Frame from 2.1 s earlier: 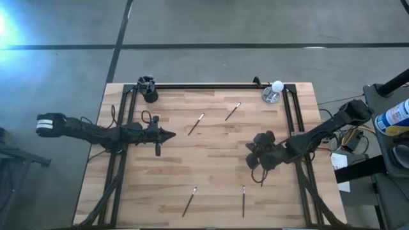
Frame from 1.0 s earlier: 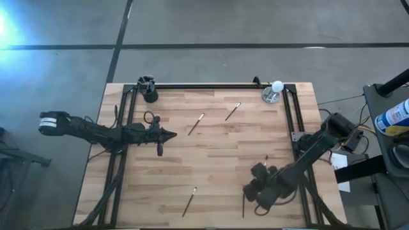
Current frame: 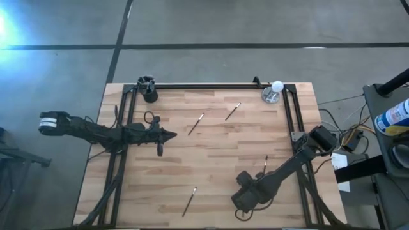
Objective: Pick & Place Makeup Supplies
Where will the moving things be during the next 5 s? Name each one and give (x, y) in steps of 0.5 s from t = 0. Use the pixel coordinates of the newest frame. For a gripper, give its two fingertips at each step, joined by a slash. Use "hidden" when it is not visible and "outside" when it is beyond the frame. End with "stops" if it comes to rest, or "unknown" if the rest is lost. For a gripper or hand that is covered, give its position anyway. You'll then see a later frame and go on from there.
thin black makeup brush: (243, 201) hidden hidden (222, 183) (216, 176) (210, 168) (208, 164) (207, 164) (207, 163) (189, 128) hidden
robot's left gripper: (177, 135)/(177, 135) (178, 132)/(178, 133) (178, 126)/(180, 131) (180, 129)/(180, 134) (182, 134)/(182, 139) (193, 146)/(193, 151) (195, 154)/(194, 161) (201, 157)/(200, 163) (200, 155)/(200, 155) (186, 126)/(186, 126) (179, 83)/(179, 83)
robot's right gripper: (243, 193)/(246, 190) (244, 189)/(244, 188) (235, 185)/(235, 185) (220, 181)/(220, 180) (205, 172)/(206, 172) (201, 162)/(202, 161) (200, 159)/(200, 158) (199, 160)/(200, 160) (200, 159)/(200, 158) (202, 160)/(203, 156) (203, 159)/(203, 158)

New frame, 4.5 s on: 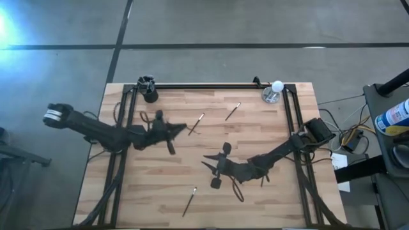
thin black makeup brush: (189, 128) hidden hidden hidden hidden hidden hidden hidden (148, 86) stops
robot's left gripper: (186, 126)/(186, 126) (179, 83)/(179, 83) (150, 69)/(150, 69) (143, 75)/(143, 75) (146, 80)/(146, 80) (144, 82)/(147, 83) (144, 80)/(147, 81) (166, 94)/(166, 94) (177, 121)/(177, 121) (198, 116)/(198, 116) (201, 111)/(204, 114)
robot's right gripper: (202, 160)/(203, 156) (203, 159)/(203, 158) (204, 159)/(204, 159) (204, 159)/(204, 159) (204, 159)/(204, 159) (204, 159)/(204, 159) (204, 159)/(204, 159) (205, 162)/(205, 162) (213, 158)/(213, 158) (220, 154)/(220, 154) (220, 154)/(220, 154)

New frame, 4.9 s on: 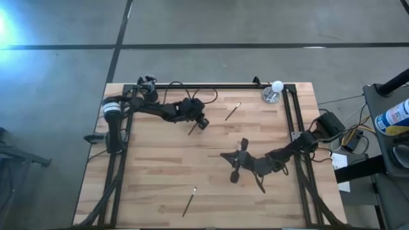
thin black makeup brush: (196, 124) (196, 124) (196, 125) (196, 125) (193, 123) (191, 124) (185, 131) (193, 144) (207, 155) (210, 158) (210, 160)
robot's left gripper: (202, 112)/(205, 114) (203, 111)/(206, 114) (204, 112)/(206, 114) (204, 115)/(207, 117) (204, 115)/(205, 115) (205, 113)/(205, 113) (192, 121)/(192, 121) (195, 138)/(195, 138) (212, 154)/(212, 154) (212, 155)/(212, 155) (208, 148)/(208, 153)
robot's right gripper: (220, 154)/(220, 154) (220, 155)/(220, 155) (220, 155)/(220, 155) (220, 155)/(220, 155) (220, 154)/(220, 154) (221, 155)/(221, 155) (222, 152)/(222, 152) (214, 156)/(214, 156) (207, 161)/(208, 155) (204, 160)/(204, 159) (205, 158)/(205, 158)

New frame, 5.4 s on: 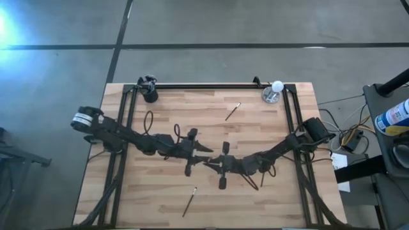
thin black makeup brush: (209, 162) (208, 162) (208, 162) (207, 160) (208, 162) (207, 162) (201, 139) (194, 110) hidden (143, 78) (147, 83)
robot's left gripper: (212, 153)/(212, 158) (208, 155)/(207, 161) (208, 158)/(207, 163) (209, 156)/(209, 161) (207, 152)/(206, 157) (210, 157)/(209, 162) (211, 153)/(210, 154) (196, 107)/(196, 108) (168, 70)/(168, 70) (145, 71)/(145, 71) (145, 77)/(146, 77)

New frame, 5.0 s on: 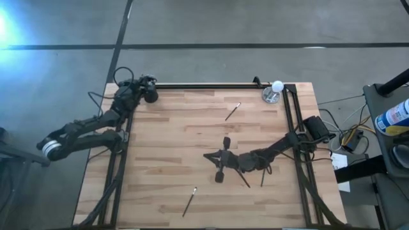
thin black makeup brush: (264, 171) (264, 171) (264, 171) hidden hidden hidden hidden hidden (228, 160) (217, 164) (212, 165)
robot's left gripper: (145, 77)/(146, 77) (144, 78)/(148, 79) (168, 104)/(169, 105) (174, 128)/(174, 128) (175, 127)/(175, 128) (176, 129)/(176, 129) (177, 131)/(177, 131) (187, 135)/(188, 140) (200, 149)/(199, 155) (205, 157)/(203, 163) (209, 156)/(207, 163)
robot's right gripper: (204, 155)/(204, 155) (204, 157)/(204, 157) (210, 152)/(210, 152) (238, 154)/(238, 154) (262, 165)/(264, 164) (266, 159)/(270, 158) (264, 158)/(264, 158) (248, 155)/(248, 155) (224, 154)/(224, 154) (210, 159)/(210, 159) (204, 162)/(204, 162)

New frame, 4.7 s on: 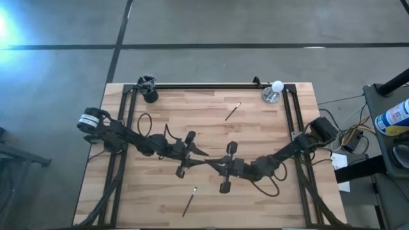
thin black makeup brush: (212, 165) (211, 165) (210, 165) (208, 156) (204, 142) (199, 107) (182, 93) (164, 83) hidden hidden hidden
robot's left gripper: (208, 156)/(206, 163) (209, 158)/(207, 164) (208, 160)/(206, 166) (211, 162)/(210, 165) (206, 142)/(206, 142) (200, 106)/(201, 106) (185, 91)/(185, 91) (163, 81)/(164, 82) (148, 73)/(149, 73) (149, 78)/(150, 78) (148, 81)/(150, 81)
robot's right gripper: (207, 161)/(207, 161) (204, 161)/(204, 161) (204, 161)/(204, 161) (204, 160)/(204, 160) (208, 155)/(209, 152) (209, 161)/(209, 161) (214, 159)/(214, 159) stops

